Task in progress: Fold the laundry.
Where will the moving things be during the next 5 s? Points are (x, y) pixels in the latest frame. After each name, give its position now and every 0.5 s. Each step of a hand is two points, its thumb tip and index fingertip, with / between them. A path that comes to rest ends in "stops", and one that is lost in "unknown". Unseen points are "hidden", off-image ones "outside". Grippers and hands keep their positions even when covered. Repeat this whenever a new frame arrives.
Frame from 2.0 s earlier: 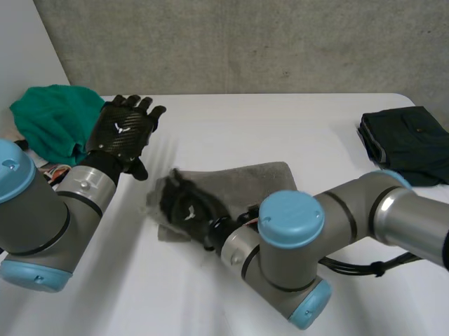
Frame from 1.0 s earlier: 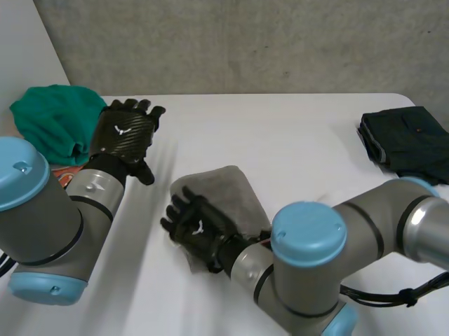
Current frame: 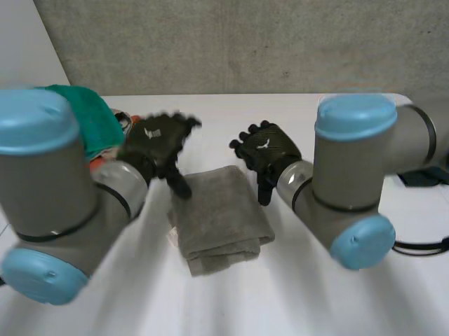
grey towel: (220, 218) (219, 215) (211, 195) (379, 60) (414, 132) (414, 135) stops
green towel: (67, 124) (67, 124) (67, 124) (67, 124) (67, 124) (67, 124) (67, 125) (77, 98) (216, 197) (226, 200) (226, 200)
left robot hand: (186, 195)/(199, 124) (211, 188)/(257, 109) (214, 185)/(264, 105) (223, 154)/(274, 61) (237, 180)/(286, 97) (142, 78)/(164, 31) (84, 74)/(90, 42) (73, 53)/(80, 28) (270, 211)/(288, 162) (154, 165)/(168, 114) (140, 180)/(152, 155)
right robot hand: (264, 202)/(232, 145) (242, 258)/(208, 205) (229, 206)/(212, 180) (400, 66)/(391, 39) (448, 129)/(436, 101) (403, 79)/(388, 33) (354, 127)/(331, 72) (330, 202)/(300, 145) (361, 181)/(342, 117) (316, 240)/(298, 176) (298, 242)/(282, 209)

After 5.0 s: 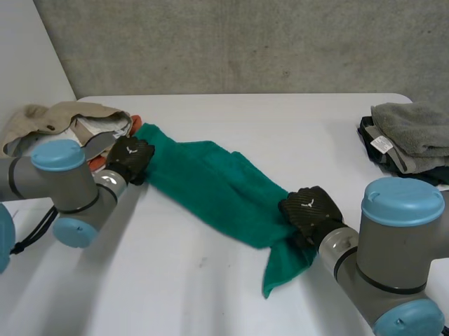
green towel: (226, 200) (226, 201) (226, 202) (227, 202) (228, 200) (236, 189) (249, 171) (264, 178) (256, 190) (246, 197) (244, 183)
left robot hand: (140, 180)/(152, 155) (141, 180)/(150, 150) (141, 180)/(149, 144) (156, 188)/(165, 152) (180, 200)/(192, 168) (179, 173)/(191, 146) (163, 120)/(170, 98) (146, 117)/(154, 95) (154, 186)/(165, 151) (171, 224)/(181, 193) (159, 160)/(166, 140)
right robot hand: (298, 242)/(282, 209) (294, 220)/(277, 191) (291, 199)/(273, 174) (290, 196)/(272, 171) (292, 205)/(275, 179) (307, 183)/(290, 157) (330, 140)/(314, 115) (330, 120)/(316, 96) (320, 148)/(305, 121) (314, 182)/(297, 154) (329, 163)/(312, 135)

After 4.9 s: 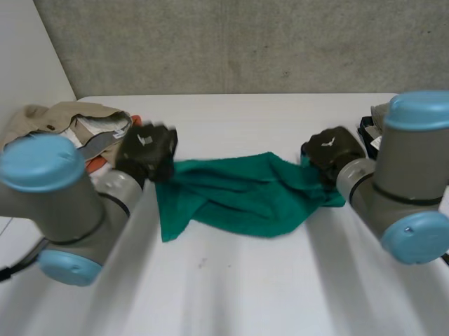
green towel: (244, 195) (245, 135) (247, 113) (256, 146) (263, 166) (259, 168) (255, 171) (263, 214) (262, 193) (264, 189) (294, 196)
left robot hand: (166, 178)/(173, 158) (134, 86)/(142, 68) (119, 74)/(127, 57) (128, 150)/(135, 132) (131, 171)/(137, 151) (129, 185)/(135, 163) (127, 199)/(133, 176) (111, 255)/(126, 225) (131, 176)/(143, 154) (149, 165)/(163, 116) (146, 182)/(162, 122)
right robot hand: (323, 181)/(304, 153) (353, 92)/(341, 67) (355, 79)/(343, 55) (339, 164)/(324, 127) (357, 198)/(343, 147) (364, 195)/(349, 153) (371, 192)/(355, 158) (399, 236)/(371, 206) (381, 171)/(364, 149) (378, 170)/(361, 128) outside

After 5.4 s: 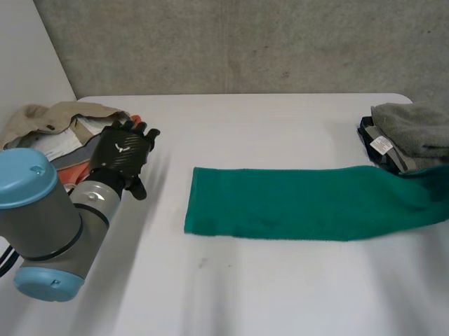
green towel: (323, 203) (256, 191) (256, 200) (254, 200) (254, 200) (263, 201) (268, 205) (249, 208) (248, 209) (246, 209) (242, 206)
left robot hand: (141, 197)/(156, 132) (152, 193)/(166, 127) (196, 210)/(219, 148) (161, 246)/(180, 190) (158, 220)/(174, 149) (182, 197)/(193, 122) (187, 188)/(199, 113) (208, 186)/(219, 117) (226, 221)/(233, 162) (234, 186)/(271, 112) (246, 202)/(292, 125)
right robot hand: outside (223, 224)/(207, 196) (310, 227)/(288, 174) (291, 192)/(267, 145) (307, 212)/(291, 164) (338, 213)/(328, 182) (320, 192)/(304, 149) (267, 207)/(244, 145) (284, 229)/(262, 178) (279, 248)/(247, 192) (270, 241)/(248, 192)

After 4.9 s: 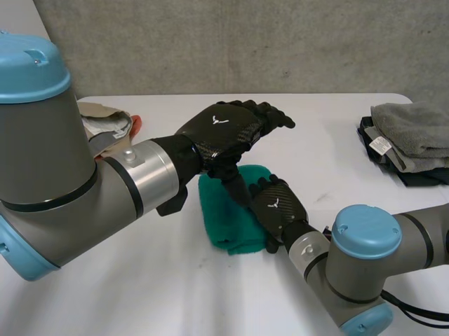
grey towel: (414, 136) (414, 136) (414, 136) (412, 146) stops
green towel: (244, 209) (235, 190) (384, 61) (420, 128) stops
khaki shorts: (68, 137) (68, 137) (68, 137) (68, 137) (68, 137) (69, 136) (70, 134) (72, 133) (78, 127) (126, 124) (223, 202)
left robot hand: (246, 202)/(293, 125) (244, 199)/(290, 122) (250, 164)/(295, 74) (255, 186)/(300, 104) (156, 98)/(168, 30) (150, 90)/(153, 24) (208, 134)/(216, 64) (214, 167)/(225, 99) (69, 141)/(72, 101) (154, 113)/(156, 80) (248, 220)/(270, 160)
right robot hand: (272, 249)/(248, 196) (265, 209)/(245, 178) (410, 64)/(407, 35) (448, 144)/(446, 95) (421, 88)/(421, 30) (391, 97)/(387, 37) (359, 151)/(346, 92) (332, 196)/(312, 138) (328, 204)/(308, 148) (336, 201)/(319, 144) (342, 202)/(330, 143)

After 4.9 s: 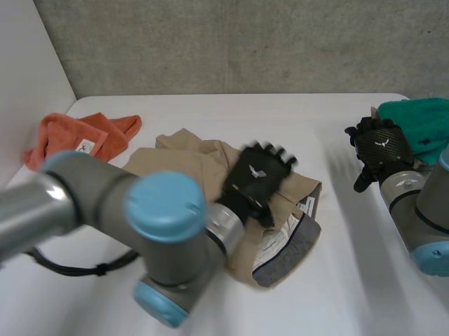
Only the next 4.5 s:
khaki shorts: (223, 202) (223, 202) (224, 202) (222, 169) (258, 174) (253, 52) (249, 141) (277, 234) (279, 202) (286, 209)
left robot hand: (269, 223)/(293, 161) (161, 209)/(180, 158) (122, 194)/(134, 170) (109, 131)/(117, 111) (126, 124)/(127, 97) (102, 0)/(105, 0) (152, 169)/(155, 147) (125, 304)/(140, 279) (173, 151)/(180, 131) (179, 190)/(192, 145)
right robot hand: (358, 188)/(347, 131) (278, 257)/(261, 191) (240, 296)/(212, 228) (270, 200)/(249, 153) (355, 130)/(333, 91) (361, 0)/(347, 0) (299, 158)/(284, 132) (372, 308)/(331, 274) (375, 203)/(361, 182) (366, 231)/(347, 189)

